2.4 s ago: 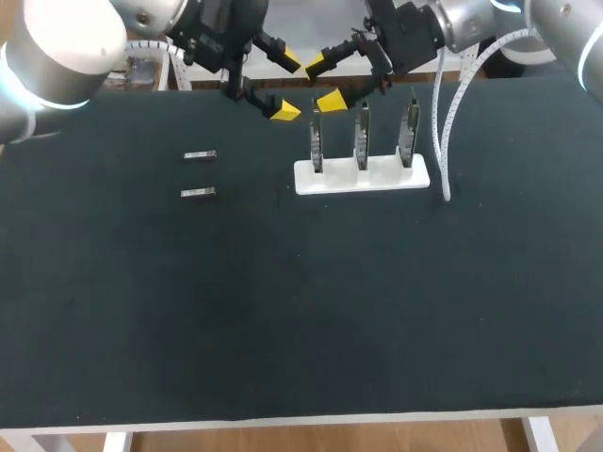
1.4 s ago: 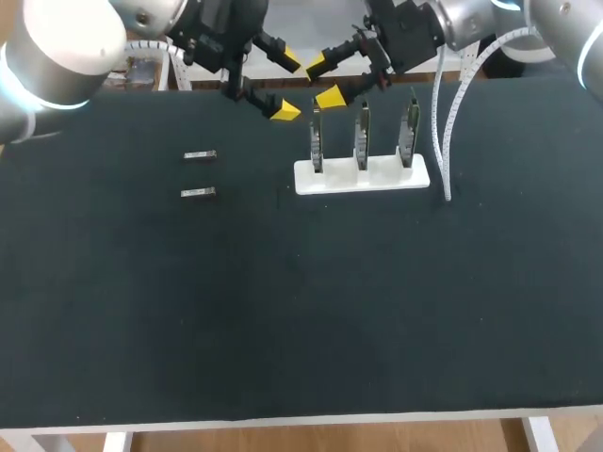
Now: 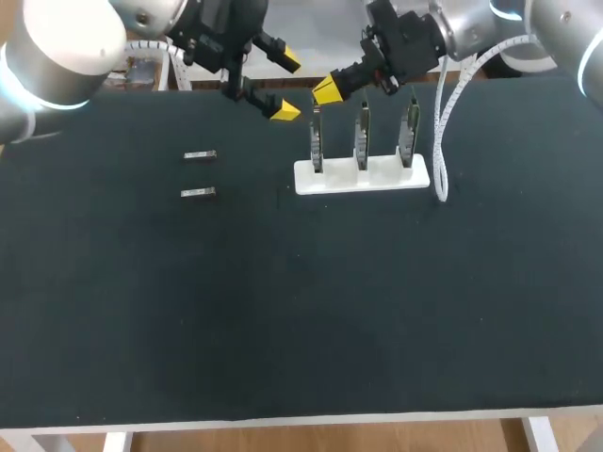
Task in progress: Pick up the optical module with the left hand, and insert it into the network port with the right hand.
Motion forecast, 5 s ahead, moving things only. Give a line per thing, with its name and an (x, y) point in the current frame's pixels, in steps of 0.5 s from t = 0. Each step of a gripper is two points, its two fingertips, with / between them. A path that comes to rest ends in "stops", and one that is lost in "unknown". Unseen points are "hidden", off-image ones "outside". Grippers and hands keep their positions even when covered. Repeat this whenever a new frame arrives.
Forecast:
robot's right gripper: (315, 96)/(315, 96) (314, 92)/(314, 92) (313, 95)/(313, 94) (314, 97)/(314, 96) (314, 99)/(313, 98) (314, 96)/(314, 96) (315, 100)/(315, 100) (316, 99)/(316, 99) (318, 92)/(318, 92) (329, 85)/(329, 85) (357, 86)/(357, 86)

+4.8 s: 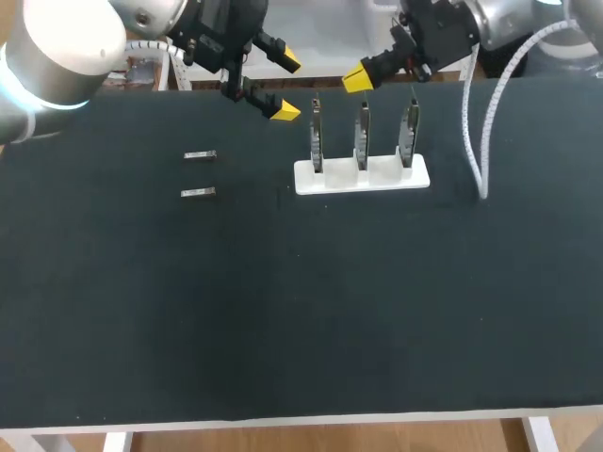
robot's right gripper: (345, 85)/(344, 84) (372, 86)/(371, 85) (378, 78)/(378, 78) (381, 83)/(376, 71) (384, 94)/(374, 62) (386, 92)/(376, 59) (395, 98)/(386, 65) (396, 98)/(386, 65) (402, 104)/(393, 72) (403, 108)/(395, 76) (403, 108)/(395, 77)

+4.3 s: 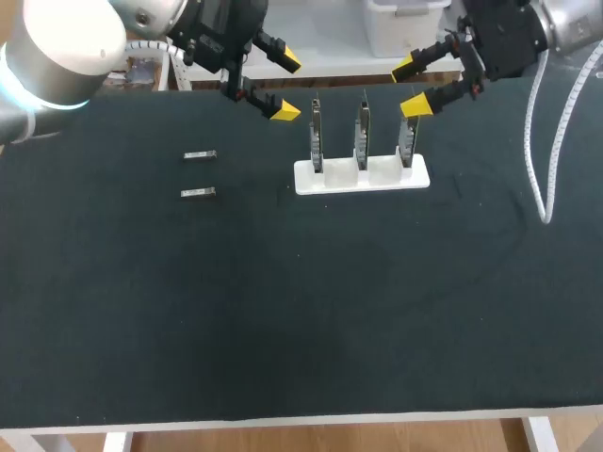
robot's left gripper: (297, 70)/(295, 112) (297, 70)/(295, 112) (297, 70)/(295, 112) (294, 67)/(291, 110) (261, 88)/(262, 125) (256, 105)/(258, 143) (257, 95)/(258, 136) (211, 115)/(218, 151) (192, 142)/(198, 183) (197, 146)/(202, 185) (192, 144)/(197, 184)

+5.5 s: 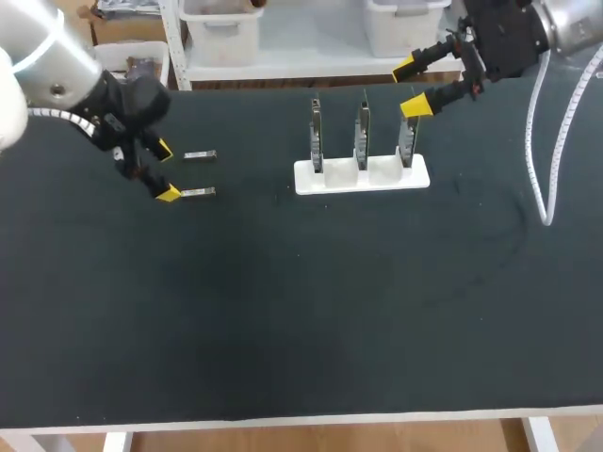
robot's left gripper: (166, 158)/(173, 195) (189, 159)/(194, 194) (187, 158)/(191, 192) (182, 152)/(181, 187) (186, 162)/(185, 193) (188, 169)/(188, 200) (192, 176)/(193, 207) (195, 177)/(196, 209) (185, 180)/(188, 211) stops

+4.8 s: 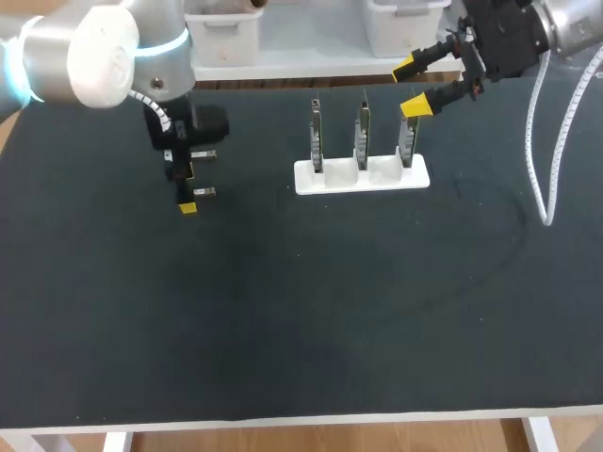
silver optical module: (198, 192) (198, 192) (198, 192) (198, 192) (198, 192) (198, 192) (198, 191) (201, 182) (205, 159) (201, 165) (209, 165)
robot's left gripper: (188, 178)/(190, 209) (187, 174)/(189, 205) (183, 177)/(185, 208) (183, 176)/(184, 206) (183, 176)/(183, 206) (183, 176)/(183, 206) (183, 185)/(183, 195) (183, 188)/(183, 192) (192, 161)/(191, 165) (183, 170)/(183, 174) (186, 170)/(186, 175)

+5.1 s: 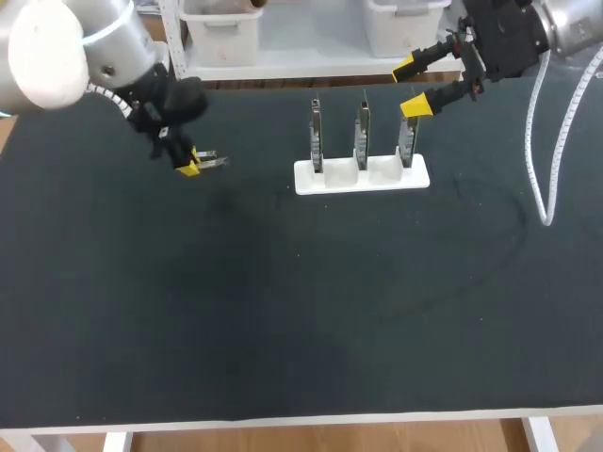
silver optical module: (211, 164) (227, 141) (219, 126) (221, 122) (223, 118) (238, 102) (248, 89) (247, 88) (252, 84) (276, 82) (299, 83)
robot's left gripper: (195, 166)/(194, 171) (216, 144)/(214, 149) (207, 130)/(206, 135) (207, 132)/(205, 137) (207, 132)/(205, 137) (234, 106)/(233, 112) (237, 91)/(235, 97) (237, 92)/(235, 98) (241, 87)/(239, 93) (270, 92)/(269, 98) (291, 97)/(291, 103)

